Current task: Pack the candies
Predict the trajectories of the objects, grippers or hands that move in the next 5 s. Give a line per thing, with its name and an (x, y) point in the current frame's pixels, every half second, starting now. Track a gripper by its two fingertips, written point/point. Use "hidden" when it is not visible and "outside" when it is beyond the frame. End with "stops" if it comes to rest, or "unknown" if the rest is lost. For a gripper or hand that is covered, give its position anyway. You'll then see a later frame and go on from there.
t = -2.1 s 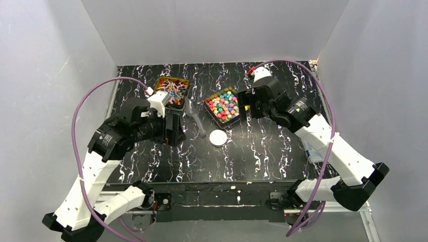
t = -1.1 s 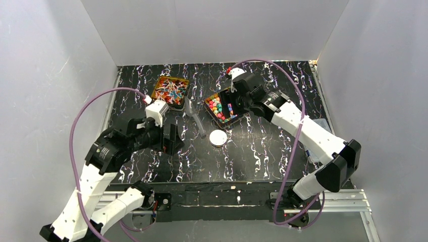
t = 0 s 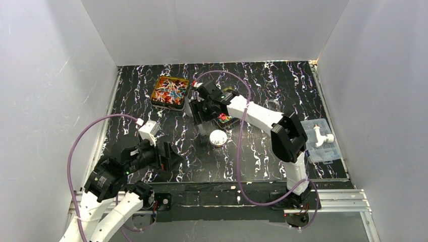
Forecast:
clear plastic scoop: (195, 116) (195, 116) (195, 116) (195, 116) (198, 114) (208, 111) (229, 113) (249, 125) (263, 139) (270, 145) (272, 145)
robot's right gripper: (195, 123)/(206, 118) (195, 125)/(205, 121) (196, 125)/(203, 123) (196, 125)/(202, 123) (200, 127)/(206, 125) (214, 125)/(220, 123) (239, 129)/(245, 127) (256, 143)/(263, 142) (265, 152)/(272, 153) (268, 152)/(274, 154) (267, 151)/(281, 155)

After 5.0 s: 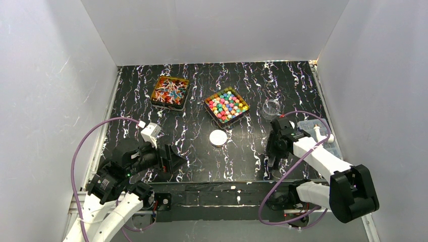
clear plastic scoop: (272, 145) (273, 143) (269, 141) (263, 140) (267, 140) stops
tin of colourful round candies: (227, 108) (227, 108) (227, 108) (227, 108) (227, 108) (228, 111) (230, 115) (231, 118) (233, 121) (231, 118) (231, 116)
round silver-white lid: (218, 138) (218, 138) (218, 138) (218, 138) (218, 138) (217, 140) (217, 142) (216, 144) stops
robot's right gripper: (268, 152)/(278, 156) (266, 133)/(281, 136) (254, 114)/(268, 115) (224, 107)/(237, 106) (213, 112)/(222, 110) (213, 117)/(220, 115) (215, 119)/(216, 119) (216, 123)/(216, 123) (219, 128)/(219, 128) (215, 120)/(215, 120) (213, 117)/(221, 116)

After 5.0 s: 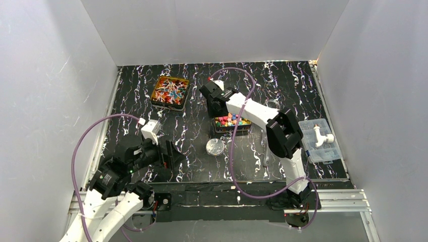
tin of lollipops: (171, 93) (171, 93) (171, 93) (171, 93) (171, 93) (171, 93) (170, 94) (170, 102) (175, 111) (188, 115) (195, 117)
robot's left gripper: (171, 149)/(186, 156) (171, 122)/(190, 126) (173, 94)/(192, 96) (180, 84)/(194, 85) (182, 89)/(190, 89) (183, 93)/(188, 93) (185, 97)/(185, 97) (185, 104)/(185, 104) (194, 115)/(194, 115) (205, 118)/(205, 118) (214, 116)/(214, 116)
robot's right gripper: (213, 115)/(221, 114) (222, 103)/(234, 102) (236, 112)/(248, 110) (239, 116)/(249, 114) (239, 119)/(247, 117) (238, 120)/(246, 119) (239, 121)/(246, 120) (239, 122)/(246, 121) (240, 122)/(247, 121) (243, 123)/(250, 122) (247, 125)/(255, 124)

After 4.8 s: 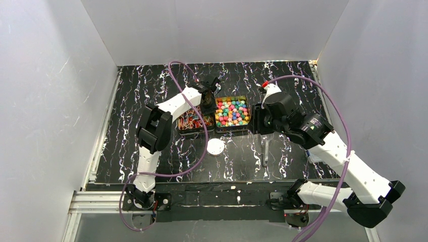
robot's left gripper: (214, 116)/(214, 116) (213, 118)/(213, 118) (209, 120)/(214, 119) (203, 110)/(214, 110) (184, 123)/(203, 127) (179, 145)/(195, 151) (178, 152)/(194, 159) stops
robot's right gripper: (248, 125)/(256, 124) (247, 125)/(257, 124) (246, 125)/(259, 124) (248, 126)/(265, 123) (254, 129)/(274, 127) (260, 140)/(280, 140) (258, 111)/(273, 113) (259, 102)/(269, 103) (261, 105)/(269, 105) (263, 107)/(265, 107) (265, 102)/(265, 102)

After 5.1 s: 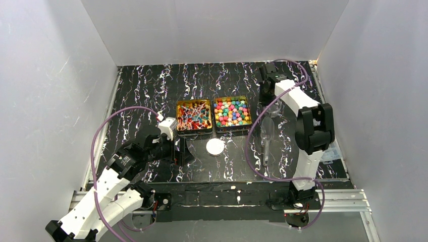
round silver-white lid: (215, 146) (215, 146) (215, 146) (215, 146) (215, 146) (215, 146) (211, 146) (207, 146) (201, 147) stops
clear round jar: (272, 108) (270, 100) (260, 123) (251, 145) (242, 150) (238, 148) (231, 147) (225, 146) (219, 151) (219, 157) (219, 158)
robot's right gripper: (264, 104)/(265, 104) (262, 96)/(262, 96) (247, 118)/(248, 118) (241, 146)/(242, 146) (234, 148)/(235, 148) (230, 147)/(231, 147) (226, 146)/(226, 146) (213, 146)/(213, 146) (210, 152)/(211, 152) (210, 161)/(212, 160) (212, 156)/(220, 152)

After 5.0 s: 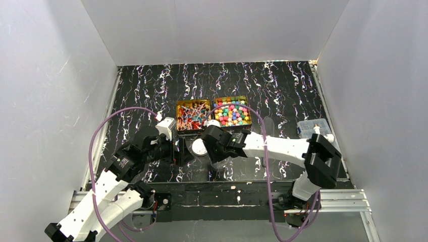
clear plastic scoop: (267, 140) (267, 140) (267, 140) (267, 140) (267, 140) (267, 140) (266, 139) (253, 131) (238, 128) (226, 144) (221, 151)
robot's left gripper: (179, 150)/(194, 157) (179, 150)/(194, 157) (179, 151)/(194, 158) (179, 151)/(194, 158) (179, 150)/(194, 158) (179, 150)/(194, 158) (179, 150)/(194, 158) (179, 150)/(194, 157) (179, 137)/(196, 142) (185, 133)/(201, 136) (190, 139)/(205, 140)
robot's right gripper: (211, 159)/(218, 156) (221, 150)/(236, 144) (249, 139)/(269, 137) (259, 141)/(277, 143) (260, 142)/(273, 144) (261, 145)/(271, 146) (264, 145)/(270, 146) (261, 135)/(267, 135) (247, 132)/(252, 131) (233, 147)/(237, 142) (227, 160)/(229, 154)

